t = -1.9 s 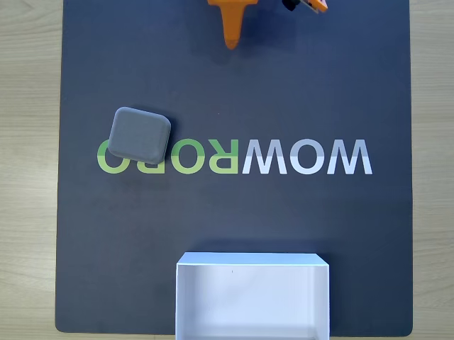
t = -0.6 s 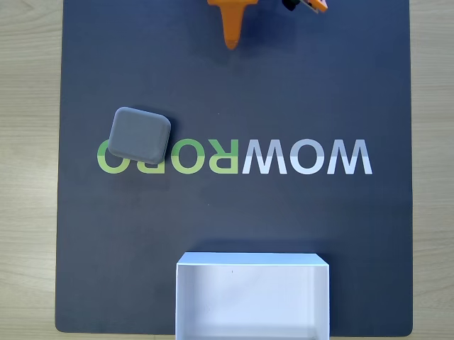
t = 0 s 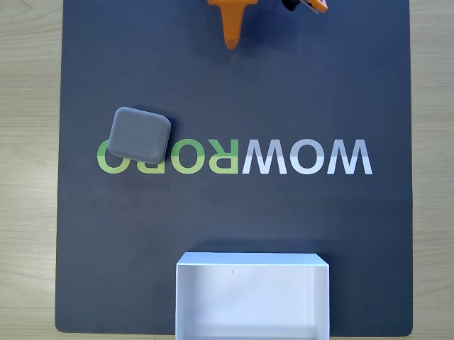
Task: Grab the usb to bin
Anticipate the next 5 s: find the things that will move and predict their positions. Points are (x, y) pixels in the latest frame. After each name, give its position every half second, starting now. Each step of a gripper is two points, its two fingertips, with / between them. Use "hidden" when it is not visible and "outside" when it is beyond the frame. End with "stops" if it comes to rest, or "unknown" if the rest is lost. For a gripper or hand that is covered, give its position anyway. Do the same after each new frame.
gripper: (231, 46)/(231, 45) (231, 46)/(231, 45) (232, 46)/(231, 45) (207, 60)/(207, 59) (124, 86)/(127, 80) (134, 104)/(147, 69) (156, 111)/(169, 60) (166, 114)/(177, 63) (162, 100)/(174, 49) (146, 114)/(161, 65) (152, 109)/(165, 60)

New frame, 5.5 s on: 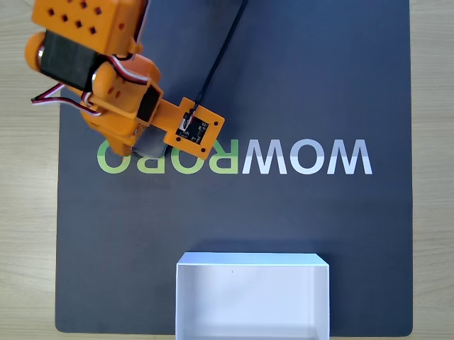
gray rounded square case: (142, 130) (169, 86) (201, 37) (250, 2) (283, 165) (265, 305) (242, 321) (251, 322) (248, 313) hidden (236, 302)
gripper: (150, 109)/(161, 71) (147, 114)/(156, 79) (127, 129)/(141, 91) (245, 3)/outside (273, 167)/(254, 131) (256, 277)/(244, 233) (237, 306)/(229, 263) (249, 313)/(238, 273) (249, 304)/(233, 255) (246, 307)/(228, 246) (201, 291)/(201, 284)

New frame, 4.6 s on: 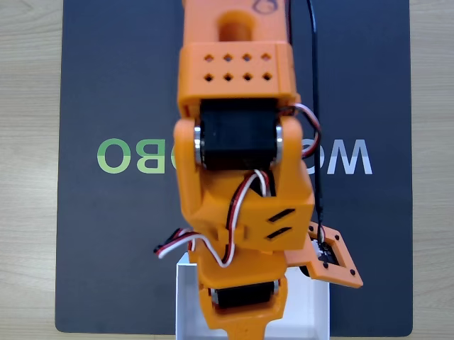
gripper: (243, 311)/(225, 249) (196, 263)/(196, 258) (205, 16)/(204, 16) (215, 43)/(215, 43) (220, 88)/(220, 88) (221, 66)/(221, 65) (222, 48)/(222, 47) stops

